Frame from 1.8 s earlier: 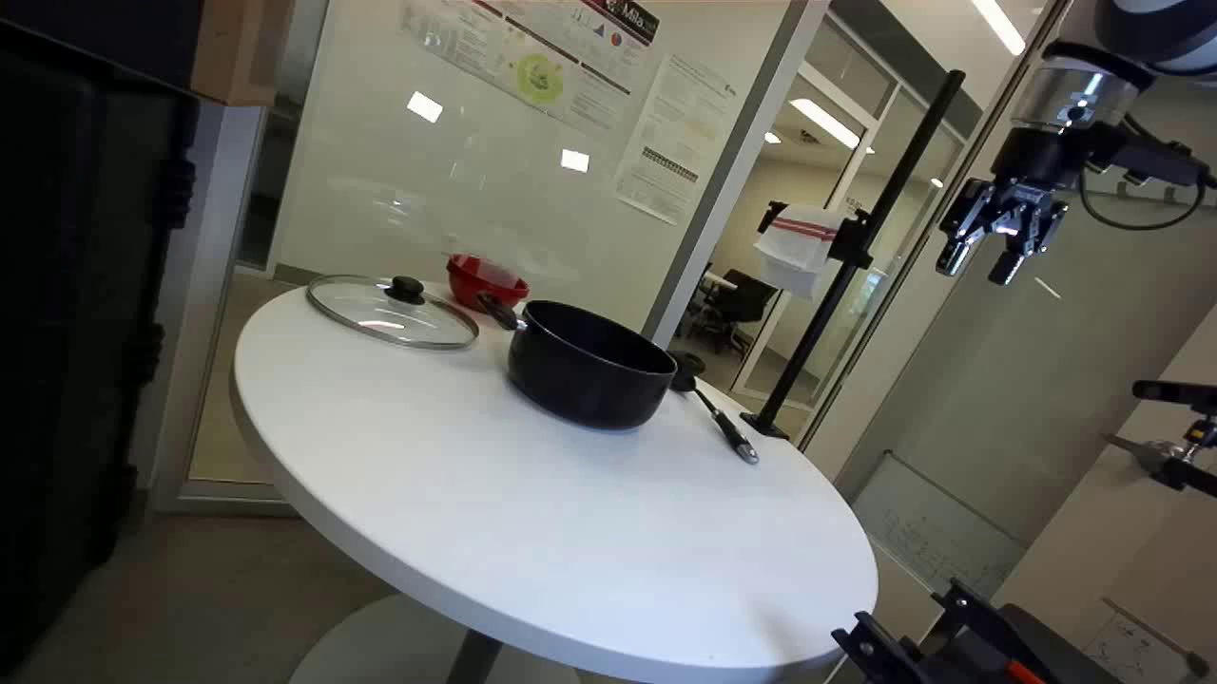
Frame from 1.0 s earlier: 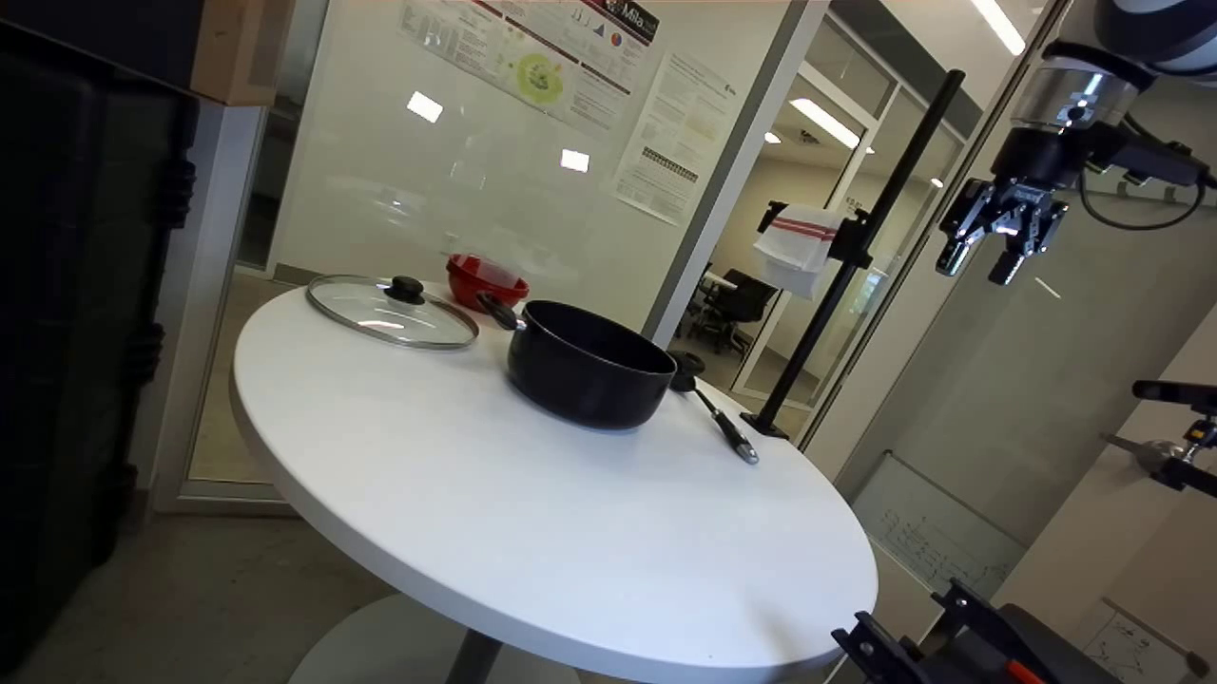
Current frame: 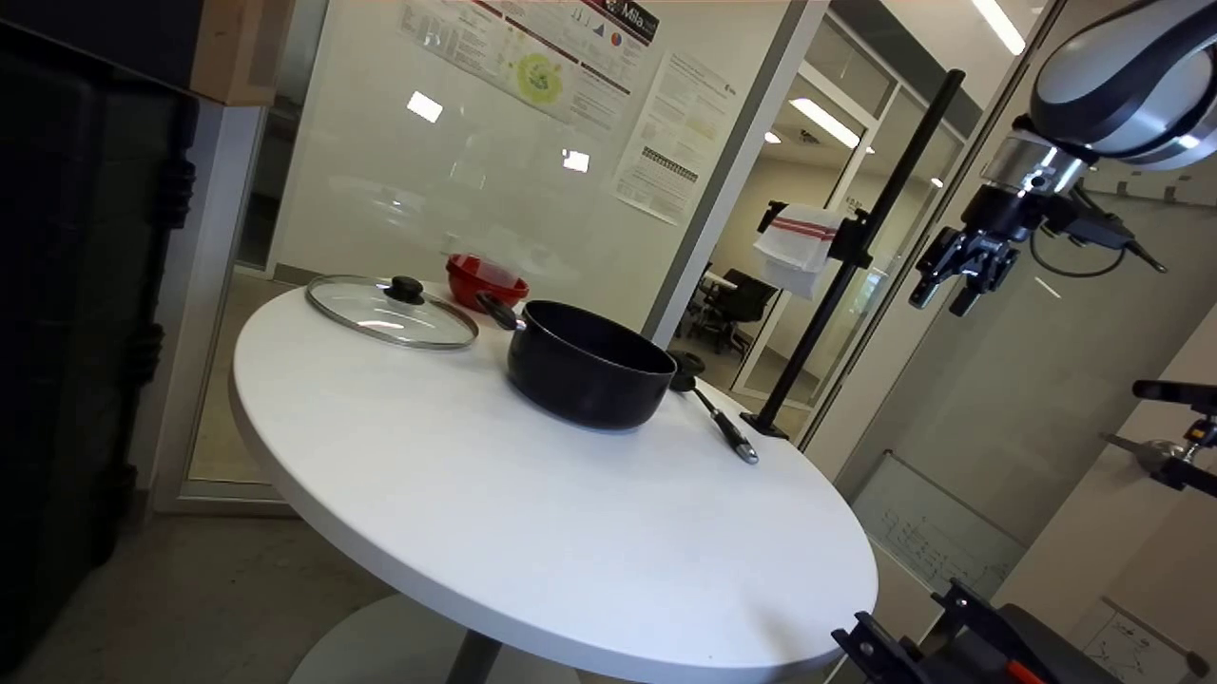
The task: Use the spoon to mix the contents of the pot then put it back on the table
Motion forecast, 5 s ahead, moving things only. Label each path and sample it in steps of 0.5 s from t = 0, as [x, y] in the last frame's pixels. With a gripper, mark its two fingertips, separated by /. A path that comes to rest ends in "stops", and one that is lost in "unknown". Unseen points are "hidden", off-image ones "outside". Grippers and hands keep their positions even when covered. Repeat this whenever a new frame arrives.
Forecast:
black serving spoon: [711, 410] [711, 410] [711, 410] [711, 410] [711, 410] [711, 410] [711, 410] [711, 410] [711, 410] [711, 408] [708, 367]
gripper: [954, 312]/[916, 306] [941, 322]/[904, 319] [885, 351]/[850, 356] [836, 381]/[805, 390] [839, 377]/[807, 386] [797, 397]/[766, 408] [779, 438]/[746, 443] [777, 447]/[743, 449] [752, 445]/[722, 448] [735, 442]/[723, 443] [728, 433]/[718, 434]

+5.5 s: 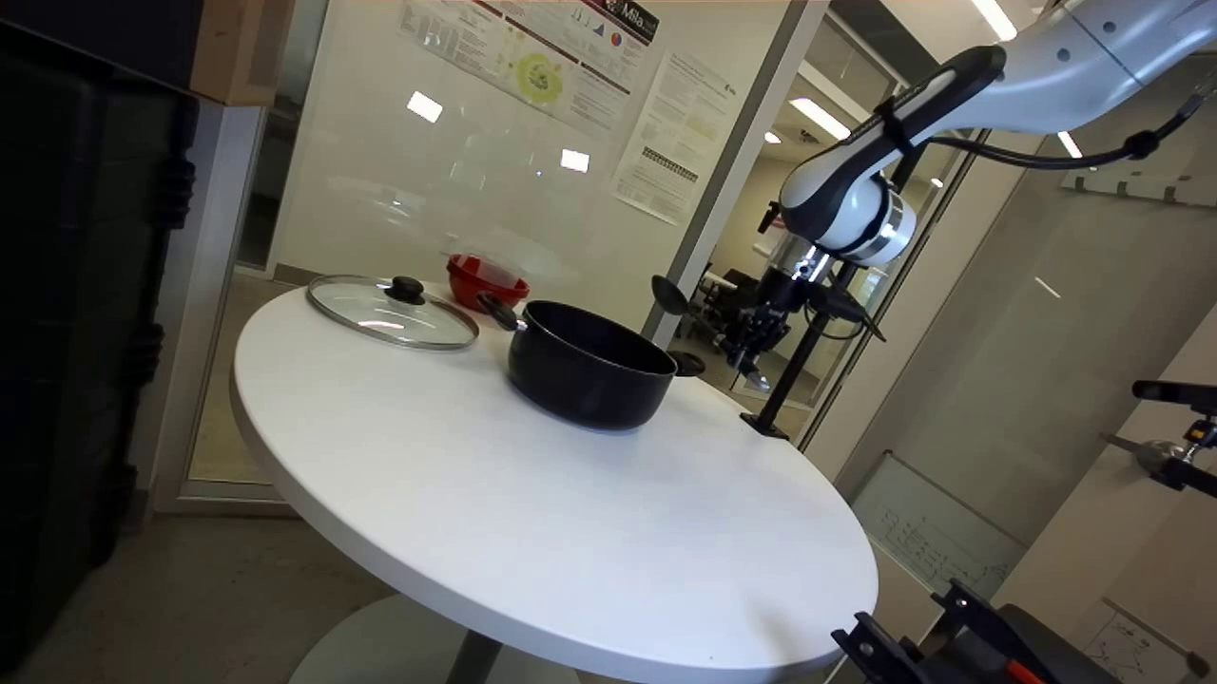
black serving spoon: [705, 329] [701, 298] [688, 272] [686, 287] [685, 302] [664, 298] [647, 301] [639, 325] hidden hidden hidden
gripper: [740, 371]/[730, 370] [749, 341]/[741, 339] [755, 300]/[750, 301] [765, 267]/[765, 274] [753, 284]/[757, 296] [723, 272]/[730, 286] [687, 244]/[699, 258] [675, 251]/[690, 265] [686, 273]/[698, 289] [690, 290]/[700, 309] [697, 299]/[706, 319]

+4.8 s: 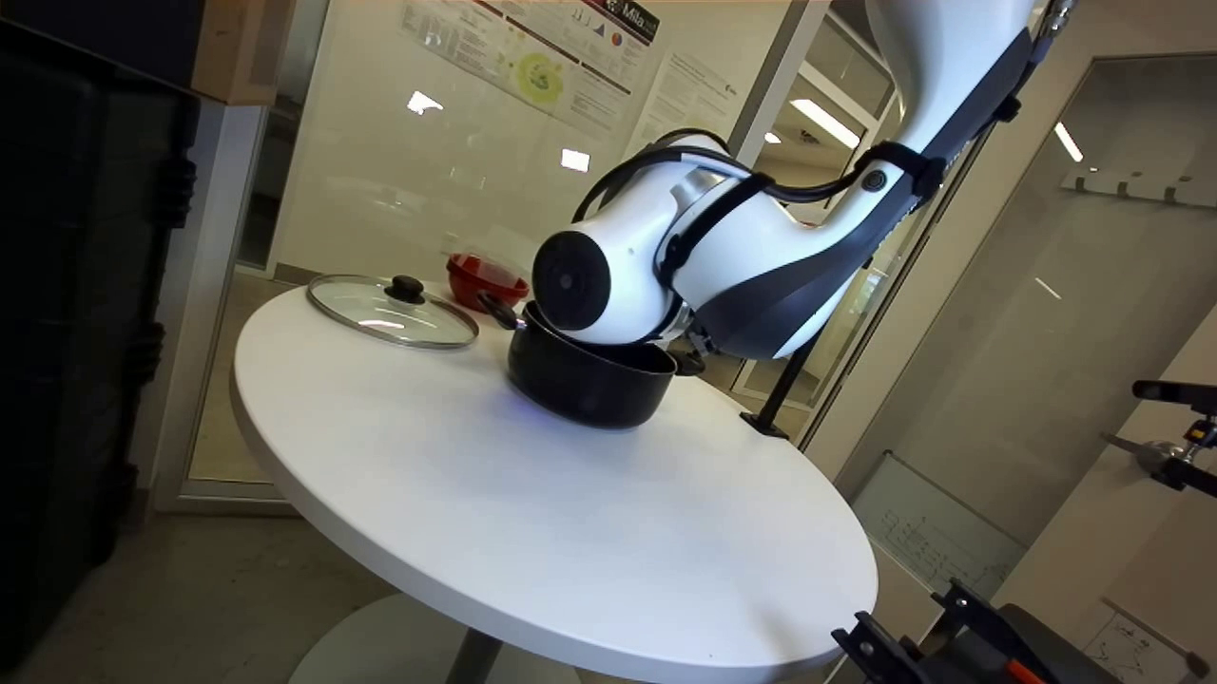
black serving spoon: hidden [662, 331] [692, 317] hidden hidden hidden [662, 348] [673, 336] [678, 332] [664, 336] [638, 343]
gripper: [692, 297]/[702, 317] [718, 294]/[726, 314] [773, 277]/[779, 296] [791, 287]/[799, 305] [774, 306]/[784, 323] [742, 317]/[754, 335] [728, 310]/[739, 328] [726, 304]/[733, 321] [741, 302]/[747, 318] [722, 303]/[727, 320] [687, 306]/[692, 324]

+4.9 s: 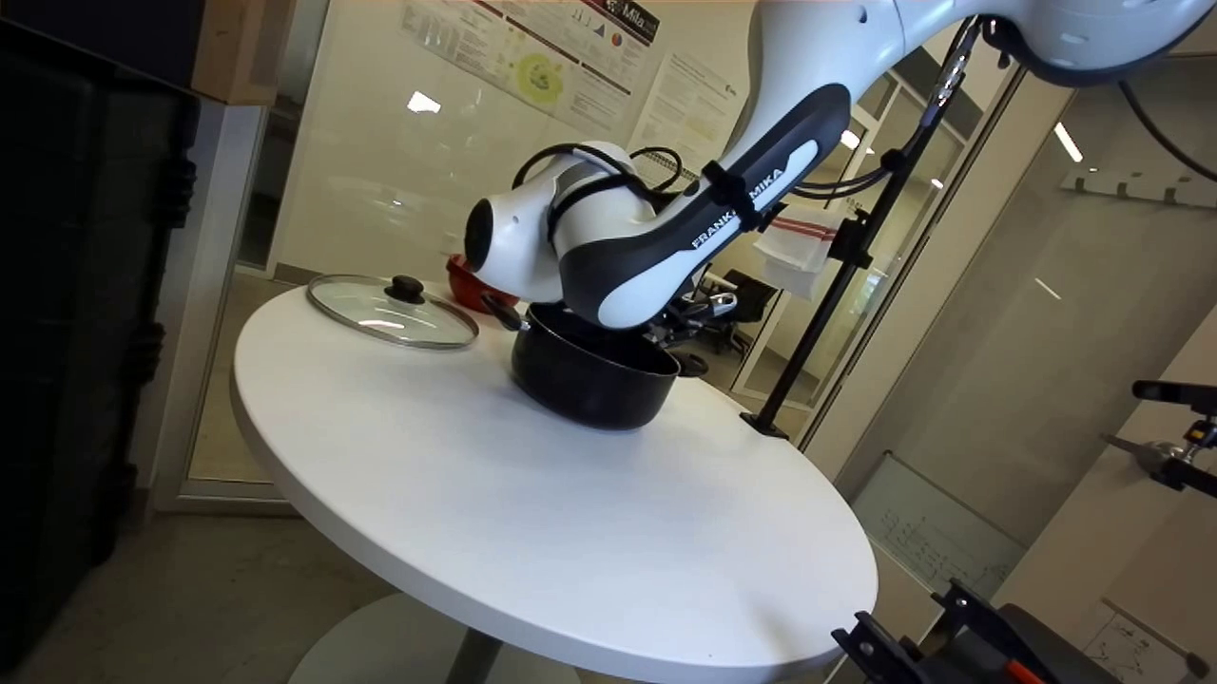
black serving spoon: [637, 342] [646, 349] [676, 371] [698, 389] [709, 397] [707, 390] [693, 366] [677, 333] [666, 295] [666, 279] [674, 300]
gripper: [689, 306]/[695, 324] [693, 319]/[700, 337] [731, 350]/[740, 367] [757, 399]/[766, 414] [770, 421]/[777, 433] [765, 403]/[767, 414] [753, 358]/[753, 370] [740, 311]/[740, 327] [736, 278]/[735, 298] [744, 255]/[744, 276] [757, 271]/[759, 292]

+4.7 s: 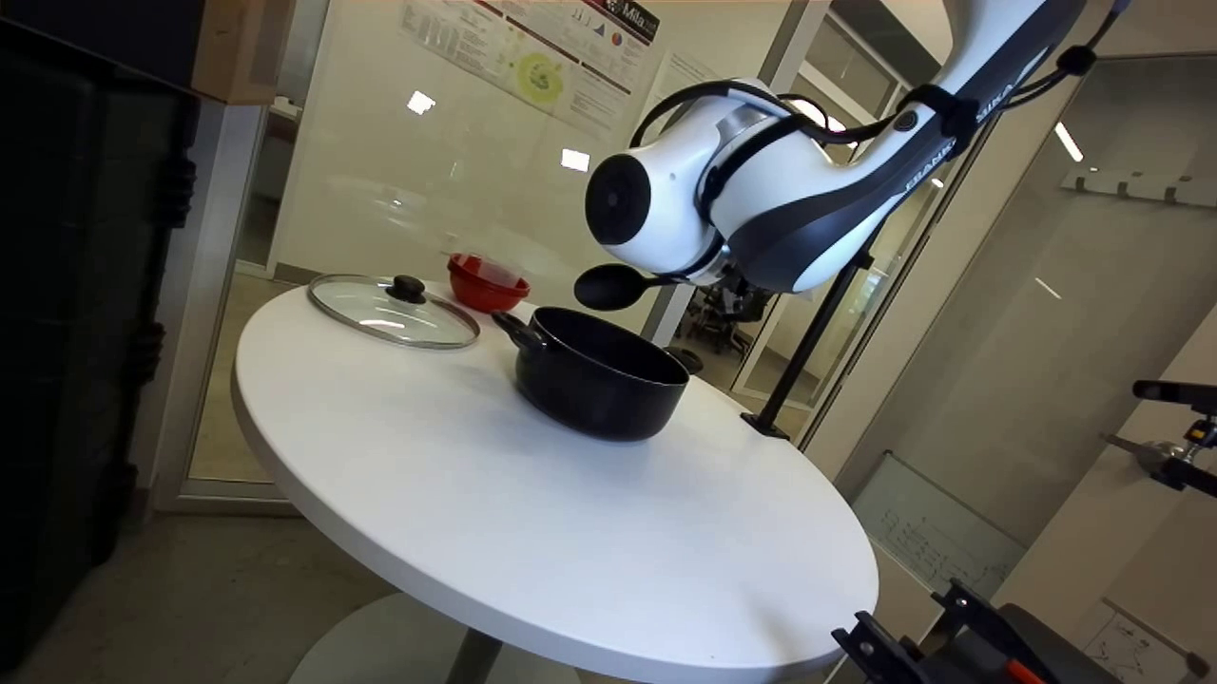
black serving spoon: [669, 279] [679, 317] [688, 355] hidden hidden hidden [672, 311] [689, 308] [704, 315] [714, 348] [710, 365]
gripper: [748, 258]/[748, 280] [766, 287]/[771, 307] [778, 316]/[785, 335] [767, 347]/[778, 364] [748, 346]/[759, 365] [721, 310]/[729, 329] [732, 280]/[737, 299] [760, 274]/[763, 291] [774, 283]/[779, 300] [772, 326]/[780, 343] [763, 339]/[773, 356]

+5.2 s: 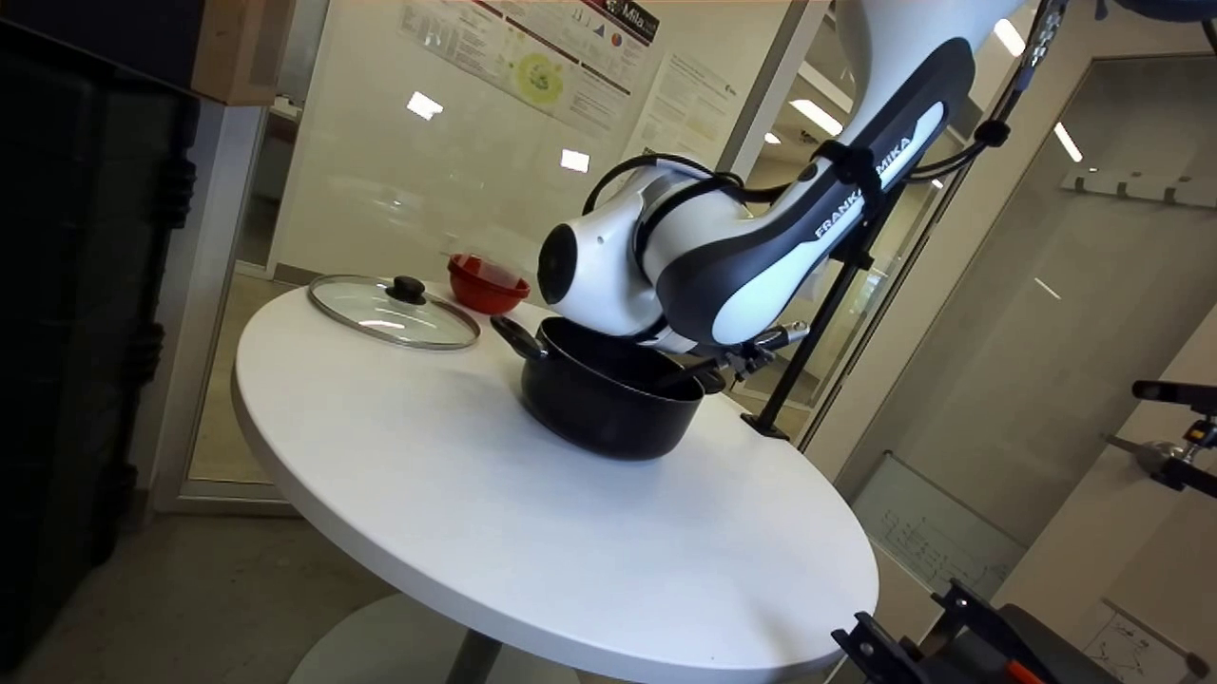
black serving spoon: [704, 367] [677, 344] [692, 339] [702, 339] [699, 349] [695, 358] [683, 343] [679, 327] [676, 327] [667, 334] [657, 341]
gripper: [754, 337]/[764, 355] [724, 315]/[733, 333] [738, 300]/[745, 318] [775, 316]/[782, 332] [783, 349]/[794, 366] [755, 339]/[767, 357] [733, 309]/[741, 327] [736, 299]/[742, 316] [751, 283]/[756, 300] [737, 277]/[743, 295] [716, 306]/[724, 325]

